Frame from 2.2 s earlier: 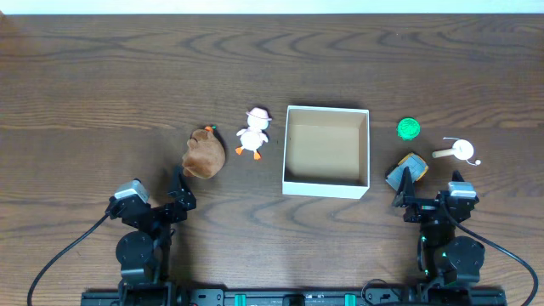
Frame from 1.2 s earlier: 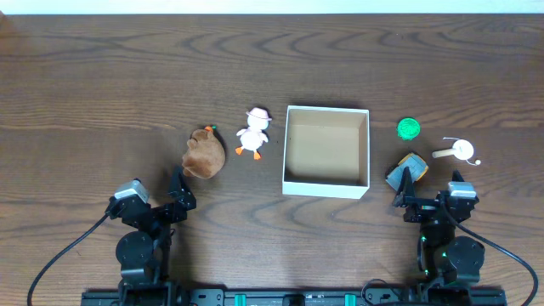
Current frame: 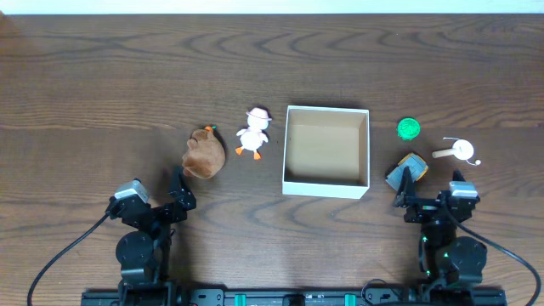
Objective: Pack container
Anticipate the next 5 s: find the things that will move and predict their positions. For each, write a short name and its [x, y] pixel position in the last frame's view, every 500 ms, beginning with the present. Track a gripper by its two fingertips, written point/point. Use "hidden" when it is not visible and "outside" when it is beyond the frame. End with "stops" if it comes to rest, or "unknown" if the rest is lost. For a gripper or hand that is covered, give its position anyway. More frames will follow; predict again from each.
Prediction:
blue and yellow toy truck: [406, 173] [406, 173] [406, 173] [406, 173] [406, 173] [406, 173] [406, 173] [406, 173] [403, 163] [397, 148] [392, 133]
robot's right gripper: [408, 168]/[454, 171] [443, 147]/[497, 157] [403, 141]/[442, 150] [406, 154]/[441, 175] [395, 166]/[431, 187] [393, 161]/[428, 183] [391, 161]/[425, 183] [389, 166]/[422, 188] [397, 173]/[416, 186] [406, 169]/[424, 178] [387, 147]/[409, 147]

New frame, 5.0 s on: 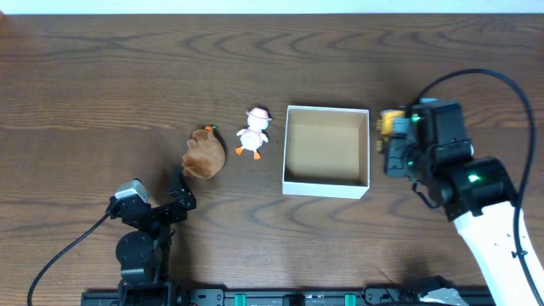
blue and yellow toy truck: [392, 133] [359, 145] [327, 158] [321, 166] stops
robot's right gripper: [387, 147]/[409, 147] [329, 155]/[350, 145] [322, 158]/[338, 141] [318, 160]/[332, 144] [319, 163]/[341, 147] [369, 137]/[403, 135] [408, 137]/[449, 146] [397, 121]/[439, 131] [394, 120]/[432, 126] [393, 128]/[420, 130] [398, 127]/[417, 128]

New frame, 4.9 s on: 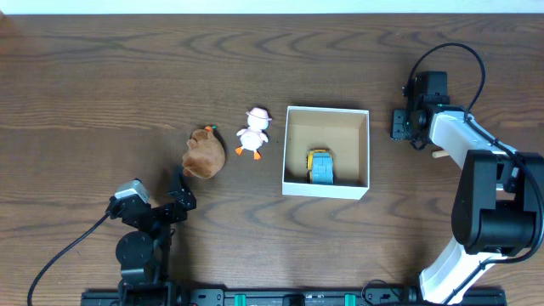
green round toy: hidden hidden [350, 109] [308, 134] [291, 153] hidden hidden hidden [296, 173] stops
robot's right gripper: [397, 126]/[417, 128] [405, 112]/[425, 113] [342, 111]/[364, 104] [294, 144]/[312, 132] [287, 162]/[304, 150] [292, 159]/[311, 149] [293, 160]/[315, 149] [288, 159]/[319, 145] [389, 130]/[422, 140] [430, 142]/[452, 164] [435, 140]/[454, 165]

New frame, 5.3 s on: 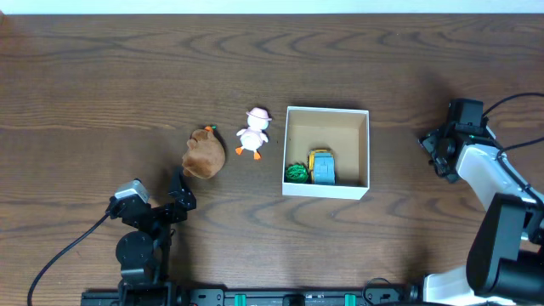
white rattle drum with wooden handle: hidden hidden hidden [351, 98] [317, 147] [301, 149] stops
robot's left gripper: [139, 179]/[177, 168] [139, 179]/[177, 168] [139, 179]/[177, 168] [139, 179]/[177, 168] [139, 179]/[177, 168] [139, 179]/[177, 168] [139, 179]/[177, 168] [139, 179]/[177, 168] [141, 179]/[179, 168] [152, 174]/[193, 170] [161, 169]/[200, 155]
robot's right gripper: [436, 142]/[453, 167] [446, 155]/[452, 165] [450, 146]/[453, 149] [393, 111]/[398, 113] [315, 130]/[322, 130] [299, 134]/[315, 132] [413, 118]/[463, 133] [459, 124]/[508, 148] stops

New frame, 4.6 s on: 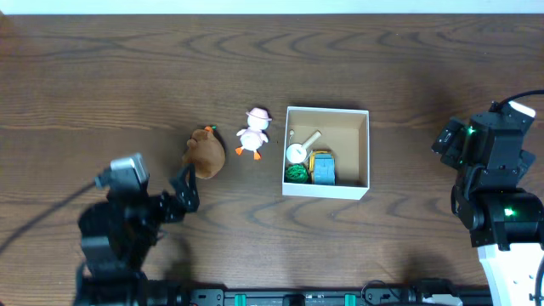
blue and yellow toy truck: [322, 167] [322, 167] [322, 167] [322, 167] [322, 167] [322, 167] hidden hidden hidden [318, 155] [315, 143]
brown plush with orange top: [204, 154] [204, 154] [204, 154] [208, 151] [248, 142] [318, 139] [351, 148] [350, 152] [350, 154] [352, 153] [354, 154]
robot's left gripper: [148, 169]/[191, 164] [165, 168]/[202, 154] [178, 162]/[205, 152] [201, 158]/[202, 158] [218, 136]/[219, 136] [318, 149]/[319, 150] [339, 157]/[340, 157] [337, 161]/[338, 161] [345, 165]/[346, 165] [332, 165]/[356, 174] [334, 158]/[353, 166]

